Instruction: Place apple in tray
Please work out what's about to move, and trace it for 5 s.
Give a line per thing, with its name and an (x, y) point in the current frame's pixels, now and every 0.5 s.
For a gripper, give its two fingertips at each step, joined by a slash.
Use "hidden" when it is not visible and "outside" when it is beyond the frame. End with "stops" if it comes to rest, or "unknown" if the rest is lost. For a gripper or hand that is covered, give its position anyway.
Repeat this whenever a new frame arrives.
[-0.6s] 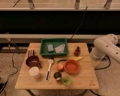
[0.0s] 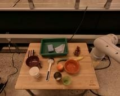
robot's right gripper: (92, 68)/(89, 57) (92, 68)/(89, 57) (92, 68)/(89, 57) (92, 68)/(89, 57) (92, 68)/(89, 57) (84, 65)/(80, 54) (72, 62)/(67, 53) (66, 64)/(60, 56) (63, 68)/(57, 60) (61, 71)/(56, 62) (61, 71)/(56, 63)

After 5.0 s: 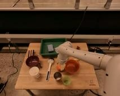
red-orange apple: (60, 67) (60, 67) (61, 68) (61, 62) (61, 54) (61, 53) (63, 48) (62, 45) (60, 43) (60, 46) (61, 49)
robot's right gripper: (61, 71)/(56, 63) (61, 71)/(57, 64) (60, 69)/(59, 67) (60, 63)/(60, 62) (61, 55)/(61, 54) (61, 54)/(61, 53) (63, 49)/(63, 49) (63, 43)/(63, 43) (60, 46)/(60, 42) (61, 49)/(59, 40) (61, 50)/(59, 41)

